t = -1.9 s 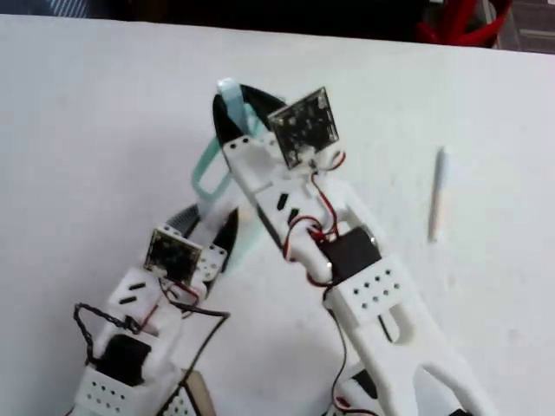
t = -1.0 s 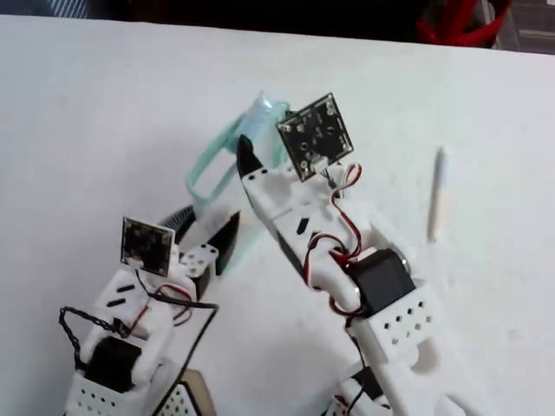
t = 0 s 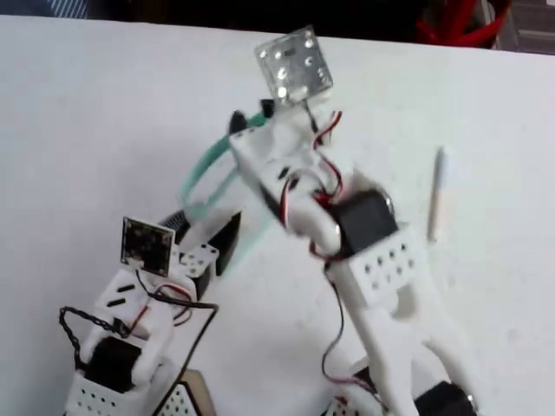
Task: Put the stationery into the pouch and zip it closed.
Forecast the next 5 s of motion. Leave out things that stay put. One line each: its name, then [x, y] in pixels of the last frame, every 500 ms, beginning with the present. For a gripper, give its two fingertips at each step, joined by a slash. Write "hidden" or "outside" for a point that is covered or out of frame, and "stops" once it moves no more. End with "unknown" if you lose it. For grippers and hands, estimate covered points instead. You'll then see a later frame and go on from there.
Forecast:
white and pink pen: [438, 194] [438, 194] [438, 194] [438, 194] hidden hidden hidden hidden [392, 195] [341, 155] [300, 118]
left gripper: [196, 206]/[241, 211] [196, 207]/[242, 212] [196, 208]/[242, 213] [196, 208]/[242, 213] [196, 208]/[242, 213] [196, 208]/[242, 213] [196, 208]/[242, 213] [196, 209]/[242, 215] [196, 209]/[242, 217] [198, 210]/[243, 218] [201, 213]/[246, 221]
right gripper: [237, 111]/[264, 100] [373, 108]/[404, 105] [454, 120]/[486, 122] [447, 152]/[477, 152] [431, 160]/[455, 159] [440, 157]/[455, 157] [457, 142]/[471, 143] [444, 138]/[459, 137] [380, 144]/[397, 140] [324, 133]/[344, 123] [286, 110]/[307, 96]

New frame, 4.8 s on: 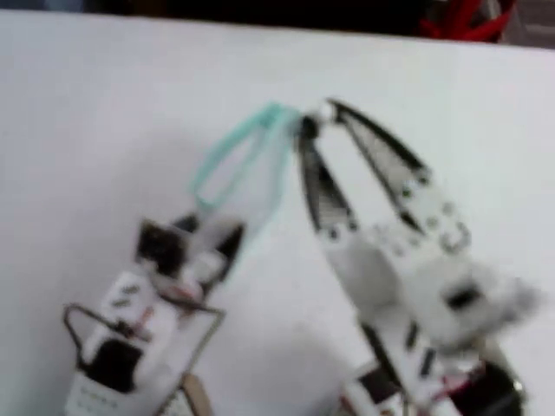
mesh zipper pouch with mint trim: [242, 181] [242, 183] [243, 185] [243, 185] [243, 184] [245, 183] [245, 181] [267, 182] [279, 183] stops
white and pink pen: [319, 121] [271, 114] [250, 126] [248, 140] hidden hidden hidden hidden hidden hidden hidden
left gripper: [200, 212]/[245, 221] [202, 213]/[247, 222] [202, 213]/[248, 222] [202, 213]/[248, 222] [201, 213]/[246, 222] [202, 215]/[239, 223] [202, 214]/[236, 219] [220, 215]/[250, 226] [229, 216]/[257, 230] stops
right gripper: [306, 115]/[327, 100] [255, 103]/[278, 90] [235, 113]/[255, 101] [237, 128]/[269, 106] [281, 112]/[339, 81] [312, 148]/[356, 132] [322, 172]/[365, 158] [307, 184]/[356, 167] [315, 170]/[362, 156] [321, 161]/[368, 142] [323, 154]/[346, 140]

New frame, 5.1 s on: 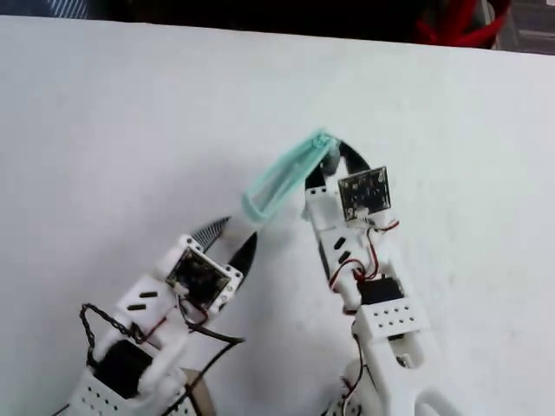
mesh zipper pouch with mint trim: [281, 185] [279, 186] [277, 187] [273, 193] [266, 203] [269, 207] [285, 211] [290, 211] [281, 205] [285, 212] [287, 215]
left gripper: [232, 216]/[258, 231] [232, 217]/[258, 232] [232, 218]/[258, 233] [230, 220]/[256, 236] [223, 219]/[255, 237] [235, 224]/[268, 244] [240, 223]/[270, 234] [242, 222]/[271, 229] [234, 220]/[265, 229] [238, 220]/[266, 234] [240, 221]/[267, 235]
right gripper: [323, 153]/[340, 140] [318, 162]/[334, 149] [313, 171]/[329, 157] [303, 179]/[319, 167] [298, 191]/[314, 178] [299, 196]/[315, 183] [311, 187]/[328, 179] [312, 189]/[330, 180] [266, 213]/[281, 201] [245, 244]/[258, 230] [232, 249]/[244, 234]

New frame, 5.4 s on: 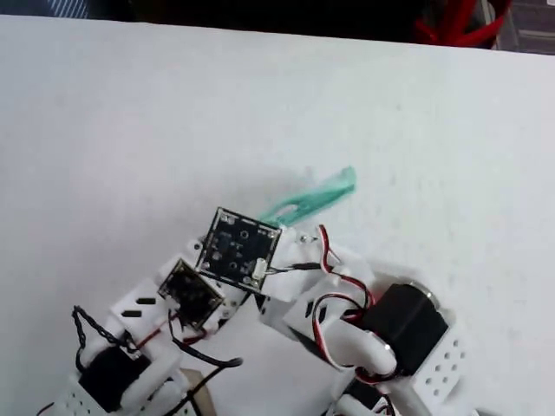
mesh zipper pouch with mint trim: [289, 217] [286, 213] [285, 211] [285, 213] [285, 213] [285, 214] [285, 214] [278, 214] [265, 215] [249, 220] [248, 220]
left gripper: [241, 222]/[267, 236] [245, 223]/[268, 236] [244, 223]/[268, 236] [245, 224]/[268, 237] [245, 224]/[268, 237] [247, 224]/[270, 237] [249, 224]/[272, 237] [225, 220]/[256, 236] [185, 215]/[228, 232] [217, 208]/[252, 247] [214, 205]/[230, 218]
right gripper: [222, 253]/[233, 238] [257, 238]/[271, 222] [317, 240]/[354, 187] [338, 218]/[385, 146] [330, 204]/[357, 121] [327, 198]/[349, 139] [324, 191]/[340, 156] [310, 199]/[324, 177] [289, 216]/[304, 199] [277, 221]/[294, 205] [277, 221]/[294, 205]

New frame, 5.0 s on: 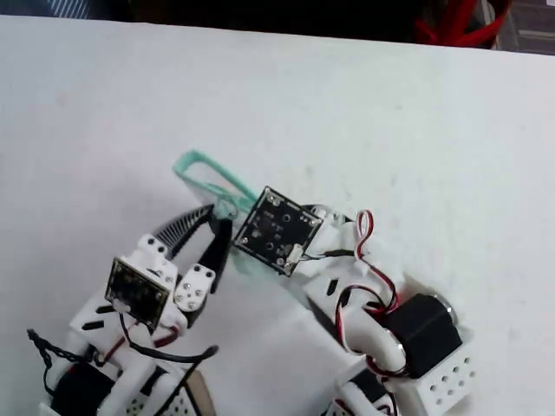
mesh zipper pouch with mint trim: [248, 220] [244, 220] [240, 221] [236, 221] [241, 232] [245, 237] [254, 222] [264, 208] [270, 200] [329, 147] [389, 93]
left gripper: [214, 205]/[230, 218] [190, 192]/[206, 205] [165, 180]/[182, 193] [140, 167]/[158, 180] [120, 166]/[137, 178] [112, 166]/[129, 178] [113, 188]/[143, 196] [114, 210]/[157, 215] [108, 206]/[154, 211] [126, 198]/[156, 201] [144, 189]/[158, 191]
right gripper: [277, 221]/[294, 205] [274, 229]/[289, 213] [271, 237]/[284, 220] [269, 245]/[279, 228] [278, 265]/[288, 245] [284, 264]/[294, 247] [289, 241]/[302, 223] [294, 217]/[309, 200] [297, 205]/[313, 187] [338, 143]/[355, 127] [380, 82]/[396, 67]

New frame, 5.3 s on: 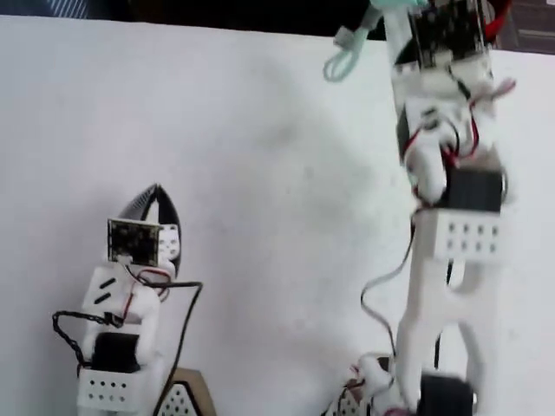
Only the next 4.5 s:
mesh zipper pouch with mint trim: [425, 61] [379, 119] [406, 125] [370, 160] [346, 200] [302, 228] stops
light blue correction tape: hidden [369, 186] [376, 180] hidden [401, 205] [361, 212] [360, 214] hidden hidden [360, 214]
white and pink pen: hidden hidden [384, 140] hidden [378, 207] [329, 213] [329, 216] hidden [329, 216] [329, 216]
left gripper: [155, 184]/[160, 185] [155, 184]/[160, 185] [155, 184]/[160, 185] [155, 184]/[160, 185] [155, 184]/[160, 185] [155, 184]/[160, 185] [154, 182]/[159, 183] [153, 179]/[171, 179] [164, 178]/[201, 179] [175, 174]/[213, 178]
right gripper: [405, 45]/[421, 31] [370, 72]/[386, 61] [400, 83]/[415, 72] [324, 134]/[338, 124] [267, 181]/[279, 170] [220, 236]/[232, 218] [234, 234]/[256, 201] [301, 205]/[334, 179] [342, 205]/[382, 194] [355, 205]/[395, 199]

